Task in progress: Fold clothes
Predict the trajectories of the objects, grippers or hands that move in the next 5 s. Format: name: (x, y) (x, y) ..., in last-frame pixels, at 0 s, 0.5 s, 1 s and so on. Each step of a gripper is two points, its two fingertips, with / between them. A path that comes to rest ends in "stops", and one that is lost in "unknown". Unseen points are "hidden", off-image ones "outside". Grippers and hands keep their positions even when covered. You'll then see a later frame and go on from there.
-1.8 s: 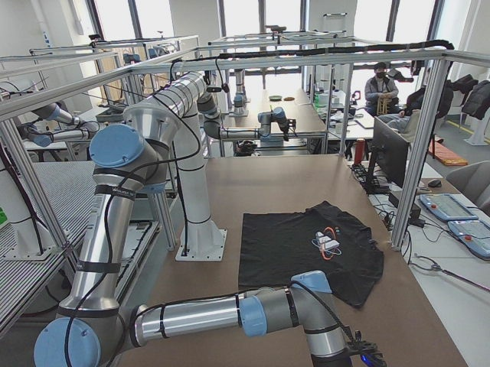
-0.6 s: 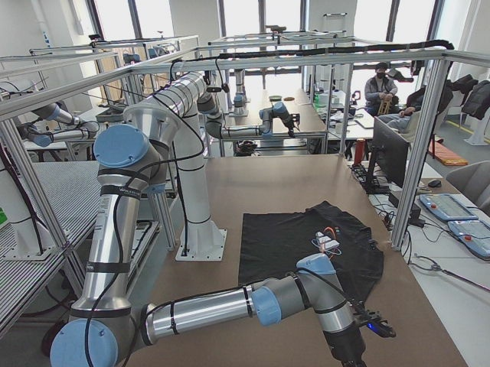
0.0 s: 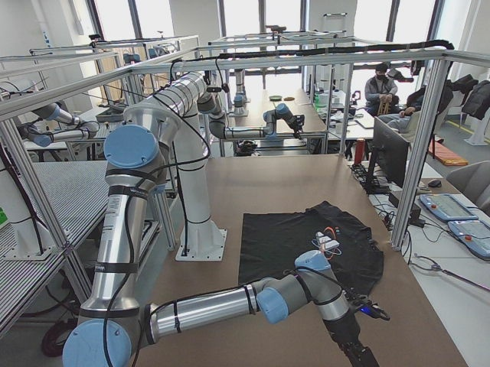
left gripper: (297, 139)/(302, 139) (308, 153)/(312, 155) (315, 167)/(319, 169) (318, 179)/(322, 180) (320, 191)/(324, 191) (322, 201)/(326, 201) (323, 202)/(327, 202) (327, 202)/(330, 201) (332, 201)/(334, 200) (336, 200)/(338, 199) (336, 214)/(338, 213)
right gripper: outside outside (355, 326)/(361, 323) (357, 320)/(363, 317) (360, 314)/(366, 312) stops

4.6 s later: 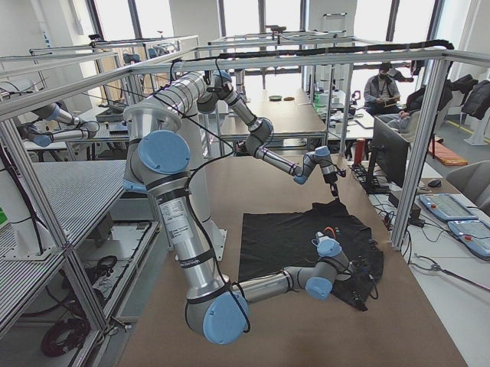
left gripper: (337, 200)/(338, 199) (336, 215)/(338, 215) (336, 222)/(338, 221) (336, 221)/(338, 220) (335, 220)/(338, 219) (334, 219)/(337, 218) (333, 218)/(336, 217) (332, 218)/(335, 217) (332, 218)/(335, 217) (330, 217)/(333, 216) (327, 213)/(330, 212)
right gripper: (362, 311)/(367, 310) (362, 311)/(366, 310) (361, 312)/(366, 310) (361, 313)/(365, 311) (361, 313)/(365, 312) (358, 306)/(361, 305) (355, 298)/(358, 296) (353, 270)/(356, 268) (345, 249)/(348, 248) (337, 239)/(340, 237) (330, 245)/(334, 243)

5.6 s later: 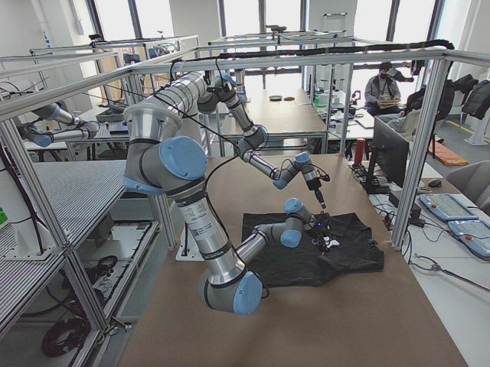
left gripper: (322, 209)/(326, 207) (297, 202)/(301, 201) (275, 202)/(279, 202) (256, 207)/(260, 207) (244, 210)/(248, 211) (243, 212)/(247, 213) stops
right gripper: (322, 254)/(327, 252) (291, 261)/(297, 258) (268, 266)/(275, 264) (251, 271)/(258, 269) (241, 275)/(248, 273) (241, 279)/(248, 276) (241, 283)/(248, 280) (240, 287)/(247, 285) (239, 292)/(245, 289) (237, 292)/(243, 290) (236, 290)/(240, 289)

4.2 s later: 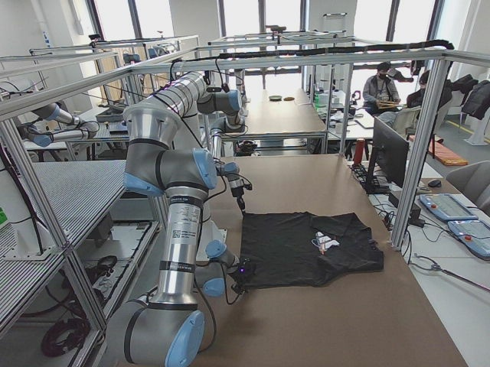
black printed T-shirt: (308, 248) (308, 248) (308, 248) (308, 248) (308, 248) (308, 248) (308, 245) (295, 244) (281, 244) (269, 244) (268, 246)
left gripper: (243, 214)/(245, 214) (243, 214)/(245, 214) (243, 214)/(245, 214) (243, 214)/(245, 214) (243, 213)/(246, 213) (243, 213)/(246, 213) (249, 207)/(251, 206) (240, 201)/(242, 201) (231, 194)/(233, 195) (224, 189)/(227, 190) (236, 190)/(238, 190)
right gripper: (238, 294)/(245, 291) (237, 291)/(242, 290) (236, 289)/(239, 288) (236, 287)/(240, 286) (237, 284)/(240, 283) (238, 281)/(241, 280) (239, 256)/(242, 255) (228, 248)/(231, 248) (217, 241)/(221, 240) (209, 234)/(212, 234) (212, 238)/(215, 237)

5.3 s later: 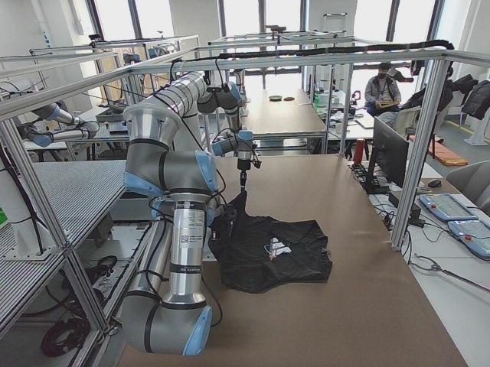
black printed T-shirt: (267, 248) (275, 249) (283, 250) (289, 251) (291, 252) stops
left gripper: (242, 190)/(244, 190) (262, 191)/(265, 190) (283, 191)/(285, 190) (297, 193)/(300, 192) (300, 198)/(303, 198) (304, 203)/(307, 203) (302, 207)/(305, 208) (286, 211)/(290, 211) (271, 215)/(275, 214) (269, 214)/(273, 214) (268, 214)/(271, 214)
right gripper: (214, 240)/(217, 239) (242, 249)/(245, 248) (270, 259)/(273, 257) (290, 268)/(294, 266) (297, 276)/(302, 274) (304, 284)/(310, 282) (308, 291)/(315, 289) (308, 293)/(314, 291) stops

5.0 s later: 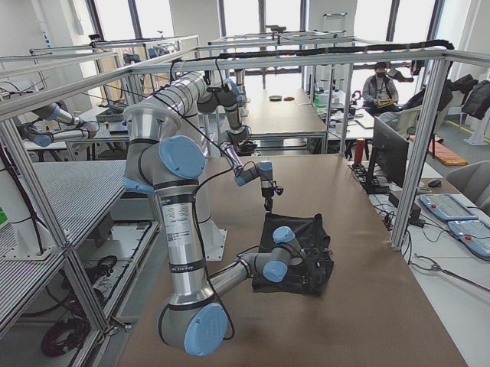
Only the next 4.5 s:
black printed T-shirt: (295, 254) (295, 252) (295, 250) (306, 249) (317, 249) (323, 249) stops
left gripper: (268, 214)/(271, 214) (277, 211)/(279, 211) (285, 207)/(287, 207) (313, 211)/(316, 211) (337, 216)/(340, 215) (345, 217)/(348, 216) (345, 215)/(349, 214) stops
right gripper: (307, 294)/(313, 293) (307, 294)/(313, 293) (307, 294)/(313, 293) (307, 294)/(313, 293) (307, 294)/(313, 293) (306, 292)/(312, 290) (302, 286)/(309, 284) (299, 280)/(305, 277) (293, 277)/(299, 274) (286, 274)/(293, 271)

